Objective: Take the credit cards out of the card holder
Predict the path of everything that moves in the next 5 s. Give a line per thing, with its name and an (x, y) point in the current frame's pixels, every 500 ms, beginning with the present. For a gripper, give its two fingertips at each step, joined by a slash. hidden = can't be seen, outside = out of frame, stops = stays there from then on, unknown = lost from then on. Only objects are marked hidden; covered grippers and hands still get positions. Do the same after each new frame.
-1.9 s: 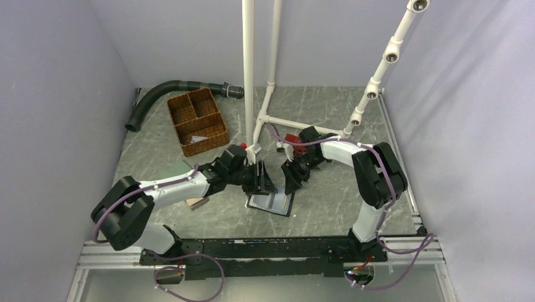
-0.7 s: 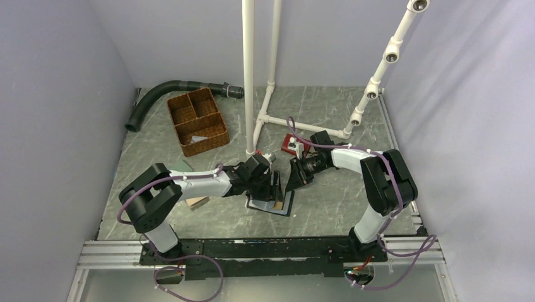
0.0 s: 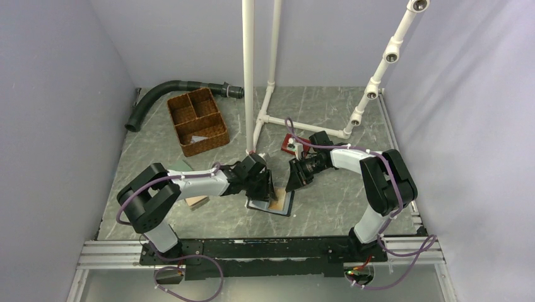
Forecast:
black card holder: (271, 202) (272, 201) (272, 200) (272, 195) (272, 190) (272, 187) (273, 190) (273, 192) (265, 197) (258, 200) (257, 199)
silver credit card: (268, 199) (264, 199) (263, 198) (265, 192) (267, 185) (267, 184) (267, 188) (267, 190) (272, 193) stops
orange credit card: (278, 199) (279, 199) (279, 199) (280, 196) (281, 194) (282, 191) (282, 193) (283, 194) (273, 195) (265, 197) (265, 196)
robot's left gripper: (269, 199)/(276, 199) (265, 201)/(269, 200) (266, 198)/(266, 198) (265, 197)/(265, 197) (271, 188)/(271, 188) (270, 186)/(271, 186) (264, 187)/(266, 186) (264, 188)/(264, 188) (258, 191)/(258, 191) (252, 195)/(254, 193) (242, 187)/(251, 182)
robot's right gripper: (286, 190)/(288, 189) (287, 189)/(290, 187) (281, 194)/(283, 190) (274, 199)/(276, 197) (274, 192)/(276, 192) (275, 190)/(275, 190) (276, 194)/(276, 194) (277, 194)/(277, 194) (281, 197)/(281, 197) stops

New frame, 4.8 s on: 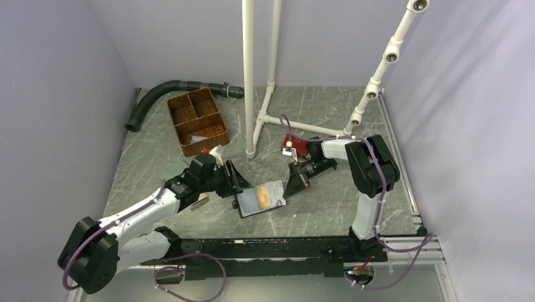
silver credit card: (276, 194) (275, 193) (275, 192) (262, 182) (229, 156) (195, 131) (196, 127) (200, 131) (203, 136) stops
robot's left gripper: (243, 190)/(251, 185) (252, 185)/(260, 180) (269, 187)/(270, 186) (262, 182)/(262, 182) (217, 149)/(217, 149) (196, 127)/(196, 127) (197, 120)/(197, 120) (194, 119)/(201, 122) (170, 120)/(188, 116) (212, 174)/(219, 164) (241, 193)/(248, 184)
robot's right gripper: (283, 197)/(283, 197) (283, 195)/(283, 195) (281, 194)/(281, 194) (282, 194)/(281, 193) (284, 195)/(282, 193) (284, 194)/(283, 191) (284, 195)/(283, 192) (284, 195)/(284, 192) (285, 195)/(285, 190) (274, 194)/(276, 190) (268, 194)/(272, 193)

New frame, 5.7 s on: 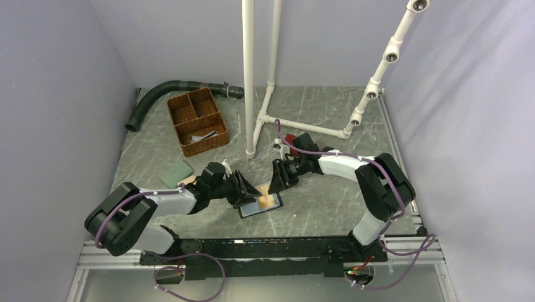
black card holder: (258, 200) (258, 200) (258, 200) (258, 200) (256, 202) (251, 201) (247, 204) (248, 199) (255, 194) (258, 195) (260, 199)
orange credit card: (265, 197) (264, 197) (263, 197) (262, 197) (259, 198) (255, 198) (251, 200) (254, 199) (262, 198) (262, 199) (262, 203)
robot's left gripper: (256, 199)/(261, 194) (256, 201)/(259, 198) (256, 203)/(260, 199) (257, 202)/(259, 200) (256, 202)/(256, 202) (249, 201)/(249, 201) (245, 204)/(245, 204) (247, 200)/(247, 200) (254, 199)/(254, 199) (256, 198)/(256, 198) (254, 203)/(254, 203)
robot's right gripper: (269, 192)/(273, 191) (269, 194)/(272, 194) (268, 195)/(270, 194) (267, 196)/(268, 196) (267, 196)/(268, 196) (266, 197)/(268, 197) (265, 197)/(270, 196) (274, 192)/(279, 184) (277, 191)/(276, 179) (272, 201)/(270, 193) (272, 202)/(272, 200)

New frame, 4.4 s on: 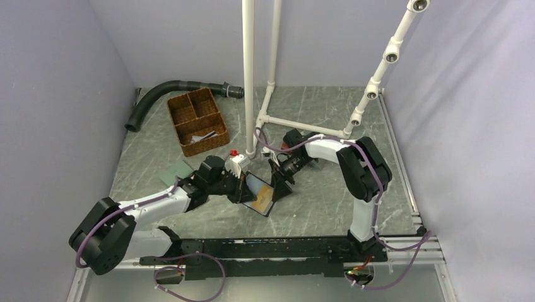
robot's right gripper: (272, 200)/(270, 191) (272, 202)/(271, 199) (272, 202)/(272, 201) (274, 205)/(274, 204) (270, 203)/(270, 202) (270, 203)/(270, 202) (274, 204)/(274, 203) (285, 199)/(286, 193) (277, 208)/(276, 205) (269, 211)/(268, 209) (269, 211)/(267, 207)

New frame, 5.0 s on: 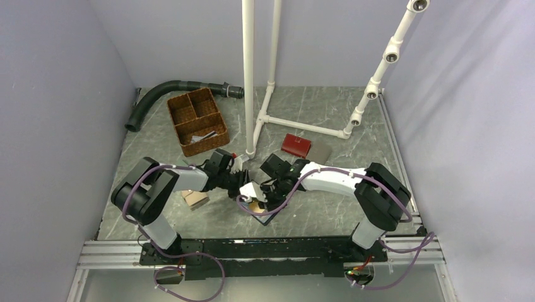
orange credit card: (262, 204) (262, 204) (258, 203) (258, 199) (258, 199) (254, 203) (254, 202) (251, 199) (252, 200) (255, 201) (257, 202)
robot's left gripper: (255, 202)/(258, 201) (256, 200)/(256, 200) (251, 201)/(251, 201) (253, 196)/(253, 196) (253, 197)/(253, 197) (248, 199)/(248, 199) (247, 198)/(247, 198) (244, 194)/(244, 194) (245, 198)/(245, 198) (249, 199)/(250, 199) (252, 198)/(254, 198)
robot's right gripper: (269, 211)/(268, 207) (270, 212)/(268, 206) (278, 202)/(278, 190) (273, 200)/(274, 190) (267, 200)/(267, 191) (267, 208)/(266, 204) (267, 208)/(267, 206) (269, 208)/(268, 207) stops

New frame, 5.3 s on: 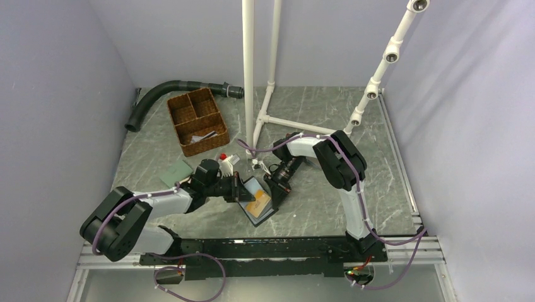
orange credit card: (258, 203) (240, 182) (215, 148) (196, 114) (197, 104) (207, 108) stops
robot's left gripper: (255, 199)/(255, 199) (240, 185)/(240, 185) (211, 145)/(211, 145) (187, 104)/(187, 104) (190, 98)/(190, 98) (185, 102)/(190, 97) (172, 130)/(187, 120) (217, 178)/(228, 171) (232, 187)/(243, 182) (243, 186)/(251, 184) (247, 190)/(253, 189)
robot's right gripper: (273, 209)/(273, 208) (277, 205)/(277, 204) (282, 206)/(282, 203) (284, 206)/(285, 201) (284, 206)/(285, 201) (287, 206)/(287, 201) (290, 195)/(289, 186) (282, 198)/(280, 187) (281, 200)/(279, 189) stops

